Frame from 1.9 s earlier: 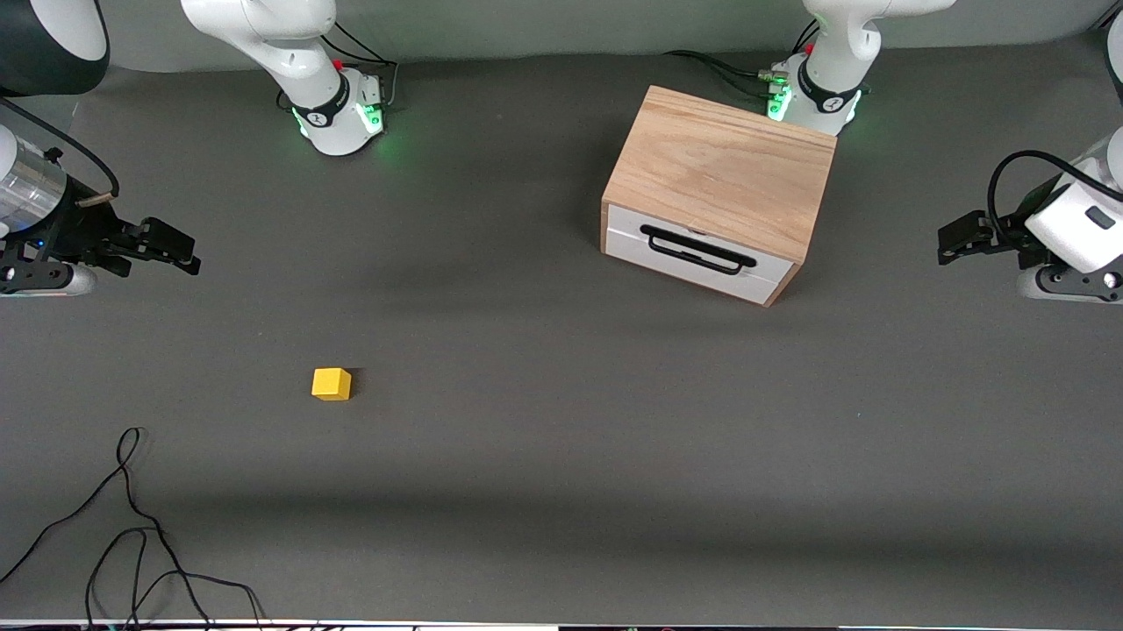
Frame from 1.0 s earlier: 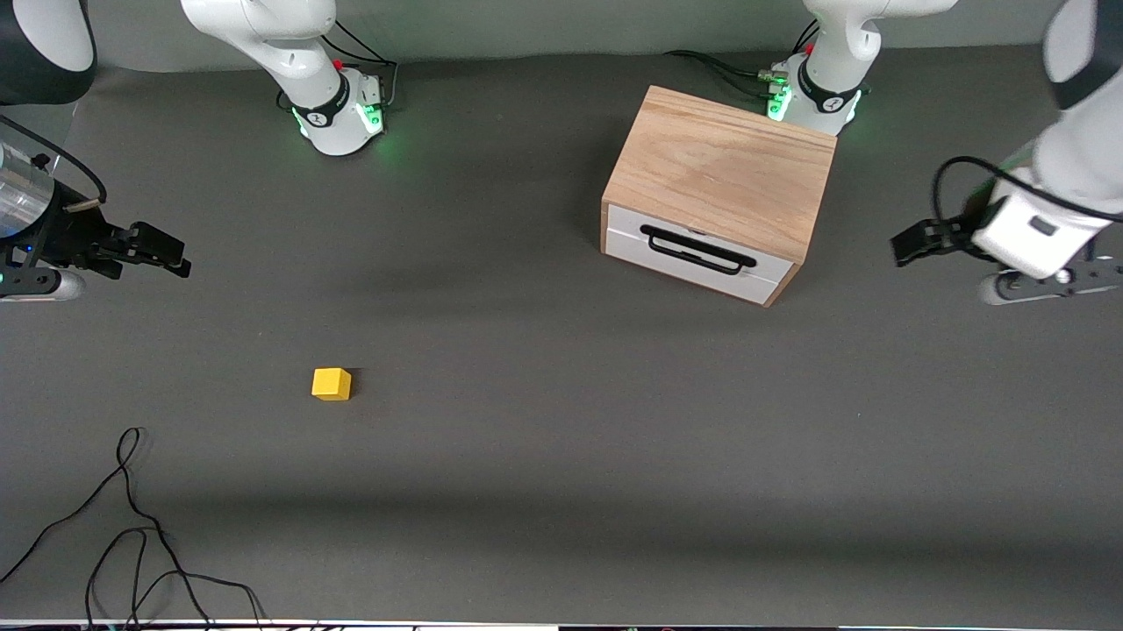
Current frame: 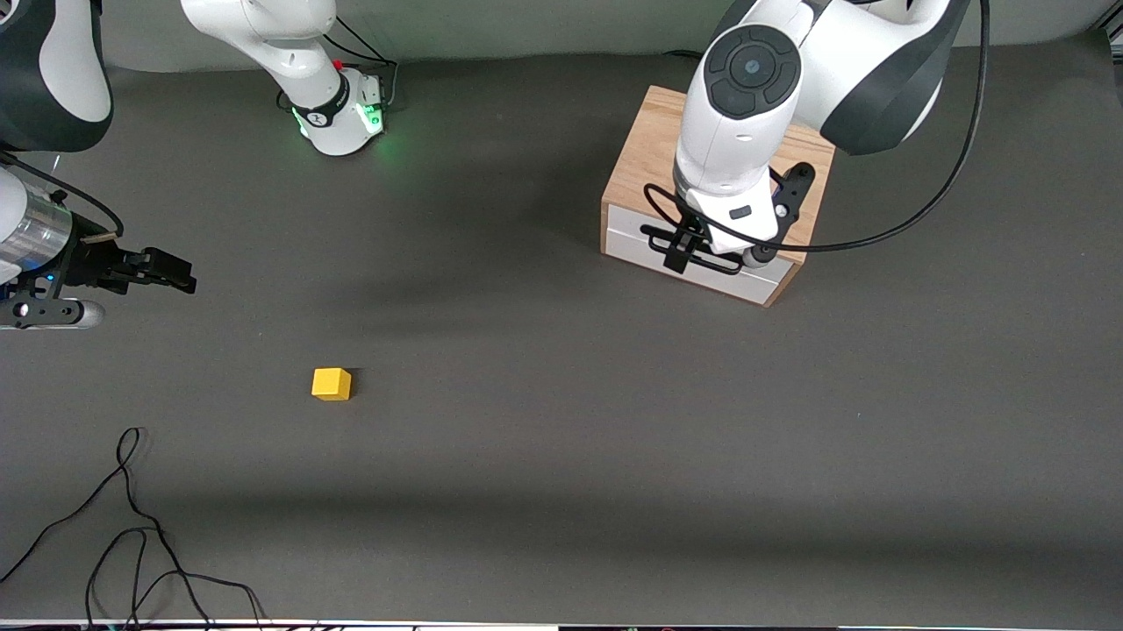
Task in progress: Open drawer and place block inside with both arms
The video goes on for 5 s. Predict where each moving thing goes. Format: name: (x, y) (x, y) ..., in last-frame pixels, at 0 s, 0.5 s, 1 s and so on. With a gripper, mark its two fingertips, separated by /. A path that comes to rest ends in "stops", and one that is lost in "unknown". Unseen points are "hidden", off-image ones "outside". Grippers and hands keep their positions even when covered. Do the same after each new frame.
wooden drawer with white front and black handle: (707, 212) (707, 212) (707, 212) (707, 212) (707, 212) (707, 212) (707, 212) (706, 216) (701, 229) (694, 250) (688, 270)
robot's left gripper: (681, 258)/(711, 204) (705, 277)/(725, 222) (702, 302)/(719, 250) (700, 308)/(711, 258) (691, 302)/(703, 252) (688, 297)/(699, 249) (683, 301)/(695, 253) (681, 307)/(693, 259) (667, 328)/(684, 282) (658, 355)/(676, 308) (653, 375)/(670, 327)
robot's right gripper: (130, 288)/(192, 287) (141, 288)/(203, 286) (141, 288)/(203, 286) (141, 288)/(204, 286) (141, 288)/(204, 286) (142, 287)/(204, 287) (149, 288)/(211, 288) (144, 304)/(206, 304) (147, 303)/(209, 303) (150, 303)/(212, 303) (157, 306)/(219, 305)

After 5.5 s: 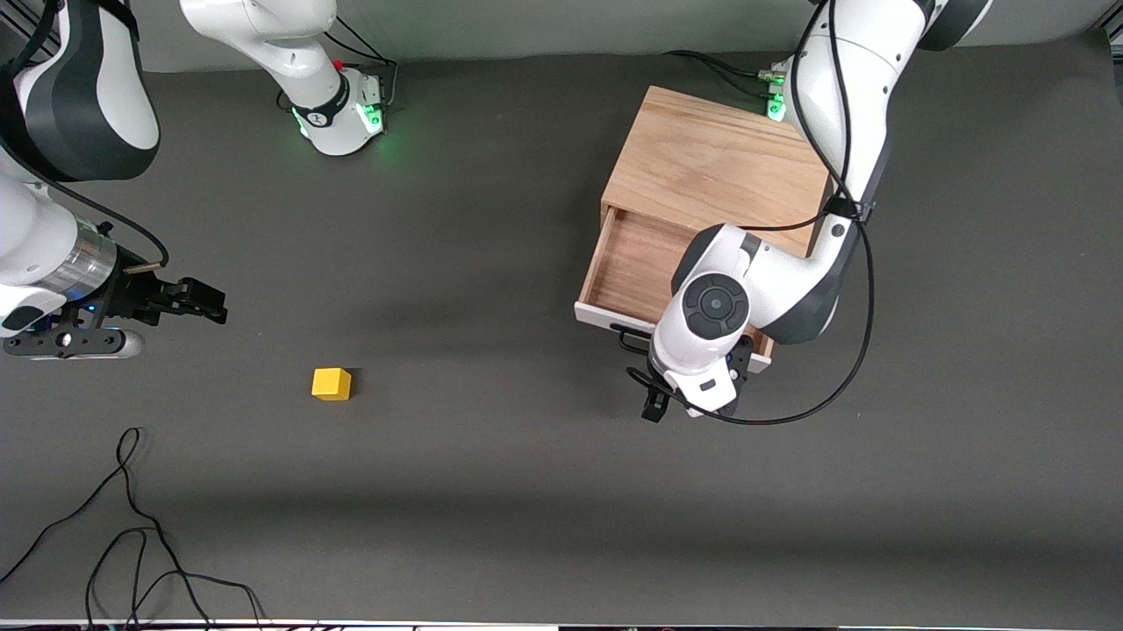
robot's left gripper: (650, 403)/(666, 355) (648, 435)/(664, 385) (762, 432)/(793, 380) (899, 329)/(960, 294) (947, 264)/(1021, 257) (958, 252)/(1035, 252) stops
robot's right gripper: (161, 319)/(222, 317) (163, 322)/(224, 320) (197, 334)/(256, 331) (257, 379)/(308, 376) (288, 385)/(334, 383) (310, 379)/(354, 380) (312, 378)/(355, 380) (313, 378)/(354, 380) (312, 380)/(354, 382) (321, 382)/(346, 383) (324, 378)/(351, 380)

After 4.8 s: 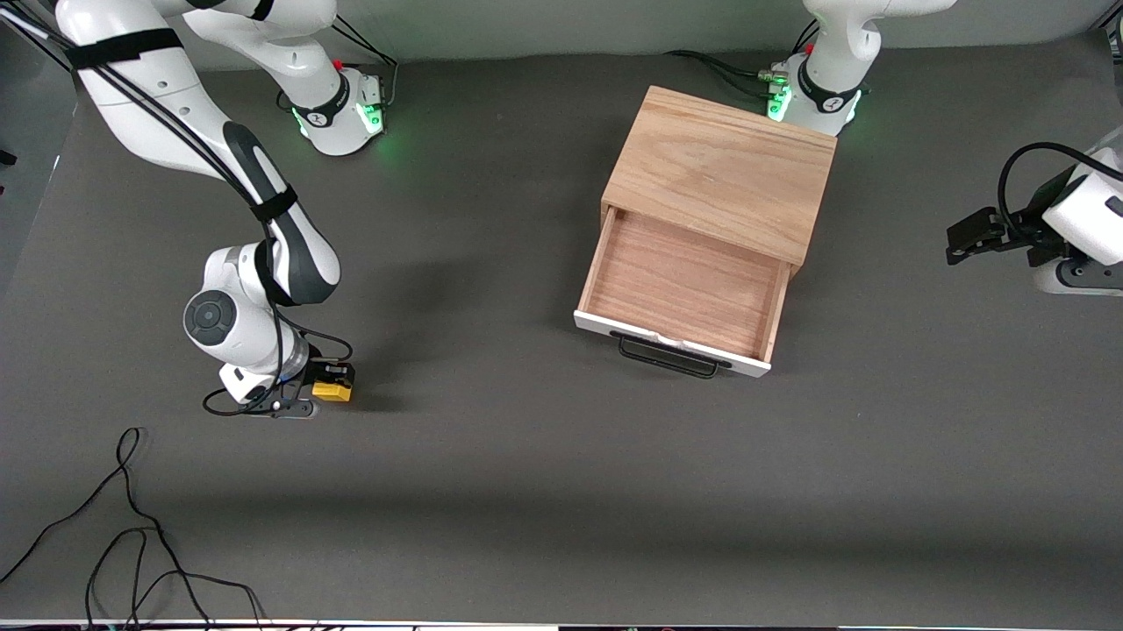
yellow block: (332, 384) (361, 374) (427, 348) (541, 305) (635, 276) (660, 277) hidden (660, 305) stops
robot's right gripper: (321, 382)/(347, 383) (336, 372)/(366, 376) (412, 343)/(445, 349) (531, 284)/(567, 286) (634, 265)/(666, 266) (644, 277)/(674, 280) (649, 277)/(678, 281) (644, 276)/(695, 281) (562, 279)/(620, 297) (388, 310)/(449, 324) (200, 300)/(259, 312)

